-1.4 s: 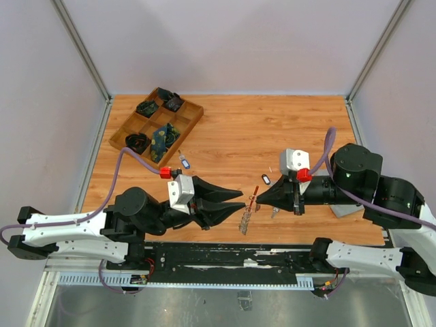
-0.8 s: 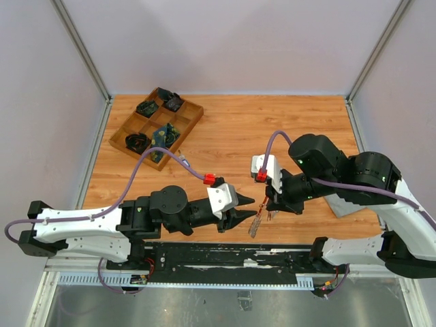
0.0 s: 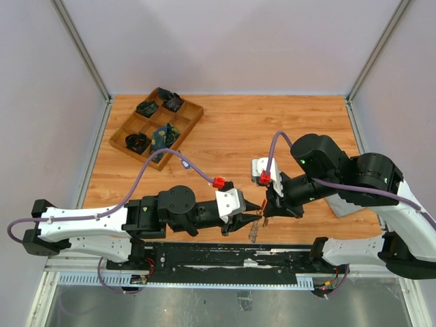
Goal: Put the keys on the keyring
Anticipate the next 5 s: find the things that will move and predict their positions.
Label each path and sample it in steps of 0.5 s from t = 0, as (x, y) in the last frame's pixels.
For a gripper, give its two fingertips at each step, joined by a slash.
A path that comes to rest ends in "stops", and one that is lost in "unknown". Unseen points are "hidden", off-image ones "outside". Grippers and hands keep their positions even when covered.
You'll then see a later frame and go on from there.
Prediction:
metal keyring holder with red handle: (258, 222) (250, 219) (243, 216) (239, 212) (238, 209) (238, 210) (239, 213) (241, 214) (245, 215) (245, 215) (238, 206)
robot's left gripper: (261, 209)/(262, 216) (263, 211)/(263, 211) (250, 203)/(250, 203) (243, 196)/(243, 196) (242, 196)/(242, 196) (242, 197)/(242, 197) (242, 197)/(242, 197) (243, 198)/(243, 198) (245, 198)/(245, 198) (245, 198)/(245, 198) (242, 194)/(242, 194)
robot's right gripper: (264, 214)/(264, 214) (264, 214)/(264, 213) (259, 201)/(261, 193) (249, 197)/(250, 188) (247, 202)/(248, 192) (244, 207)/(245, 195) (242, 205)/(242, 202) (244, 204)/(244, 202) (246, 202)/(246, 201) (249, 205)/(251, 195) (260, 194)/(267, 178)

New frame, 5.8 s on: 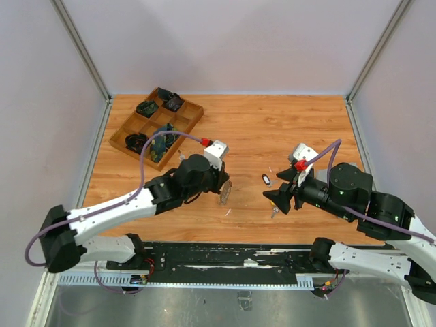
metal keyring holder with red handle: (225, 191) (247, 184) (236, 192) (227, 196) (221, 194) (221, 197) (222, 199) (232, 200) (240, 203) (237, 211) (234, 217)
robot's left gripper: (229, 176)/(229, 176) (243, 172)/(243, 172) (221, 194)/(222, 194) (214, 196)/(214, 196) (223, 180)/(223, 180) (227, 180)/(227, 180) (230, 185)/(230, 185) (231, 189)/(231, 189) (234, 193)/(234, 193) (236, 198)/(236, 198) (237, 201)/(237, 201)
robot's right gripper: (263, 191)/(275, 175) (263, 194)/(275, 179) (261, 198)/(273, 183) (252, 207)/(262, 193) (251, 200)/(260, 184) (244, 202)/(248, 187) (239, 201)/(242, 187) (236, 202)/(239, 183) (235, 206)/(238, 183) (233, 211)/(233, 193) (233, 209)/(232, 201)

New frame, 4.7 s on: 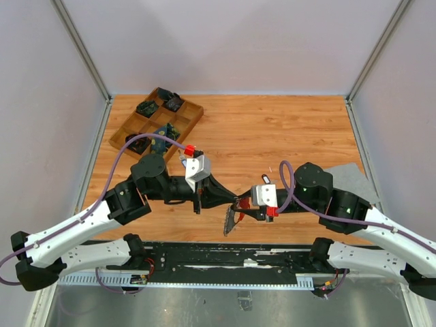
metal keyring holder with red handle: (234, 216) (234, 218) (242, 215) (246, 198) (251, 182) (250, 176) (246, 187) (246, 192) (247, 194) (247, 199) (246, 205)
robot's left gripper: (236, 200)/(236, 200) (237, 198)/(237, 202) (235, 189)/(235, 196) (232, 178)/(233, 185) (230, 167)/(233, 173) (237, 167)/(242, 175) (225, 162)/(236, 183) (238, 174)/(243, 192) (248, 191)/(248, 192) (249, 204)/(249, 205) (246, 205)/(246, 206)
robot's right gripper: (233, 209)/(232, 200) (234, 208)/(233, 201) (240, 202)/(240, 195) (245, 184)/(247, 177) (247, 164)/(251, 158) (247, 155)/(251, 150) (247, 165)/(250, 159) (246, 172)/(248, 165) (249, 172)/(251, 165) (264, 166)/(270, 154) (274, 189)/(276, 181)

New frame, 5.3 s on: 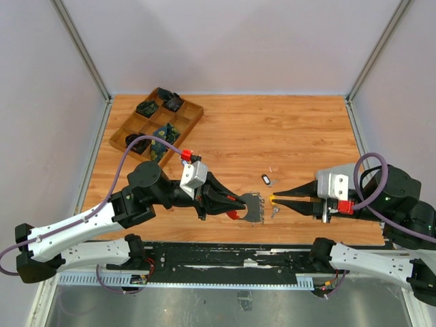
robot's right gripper: (270, 199)/(271, 194) (261, 200)/(261, 194) (260, 200)/(260, 192) (263, 200)/(263, 192) (264, 199)/(265, 190) (265, 200)/(266, 191) (262, 199)/(263, 189) (261, 200)/(262, 189) (261, 202)/(261, 190) (260, 200)/(261, 191) (263, 197)/(264, 189)

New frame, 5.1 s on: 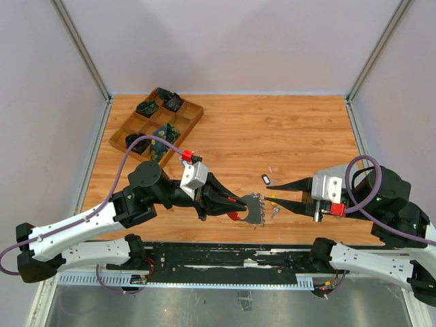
metal keyring holder with red handle: (247, 208) (247, 208) (247, 208) (247, 208) (249, 213) (254, 210) (257, 200) (260, 204) (254, 198) (244, 198) (241, 202)
robot's left gripper: (247, 206)/(247, 207) (248, 206)/(248, 207) (248, 206)/(248, 207) (248, 206)/(248, 206) (248, 204)/(248, 206) (247, 192)/(247, 205) (239, 179)/(243, 197) (240, 183)/(242, 193) (247, 184)/(248, 191) (248, 182)/(249, 190) (249, 183)/(249, 186)
robot's right gripper: (263, 196)/(264, 188) (262, 195)/(263, 186) (262, 195)/(264, 183) (261, 194)/(261, 191) (263, 196)/(263, 195) (266, 189)/(266, 188) (261, 191)/(261, 191) (263, 188)/(263, 187) (254, 184)/(254, 184) (251, 185)/(251, 184) (248, 184)/(248, 184)

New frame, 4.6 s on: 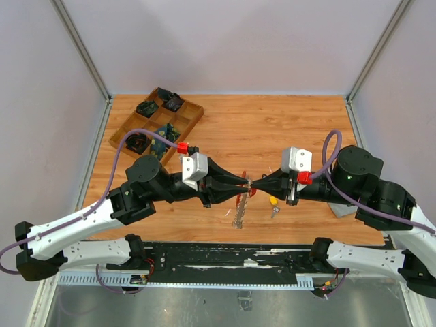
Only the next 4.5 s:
metal keyring holder with red handle: (242, 200) (241, 203) (244, 203) (245, 206) (247, 204) (246, 204) (247, 205) (249, 205) (253, 201) (249, 193)
robot's left gripper: (248, 183)/(249, 189) (249, 184)/(249, 185) (252, 184)/(252, 184) (252, 191)/(252, 191) (249, 193)/(249, 193) (249, 195)/(249, 195) (249, 194)/(249, 194) (247, 188)/(247, 194) (236, 172)/(237, 186) (247, 175)/(248, 187)
robot's right gripper: (250, 184)/(250, 184) (248, 184)/(248, 184) (253, 192)/(254, 180) (252, 200)/(253, 187) (253, 200)/(253, 189) (251, 198)/(251, 189) (249, 196)/(249, 192) (249, 194)/(249, 193) (258, 188)/(258, 187) (256, 178)/(256, 178)

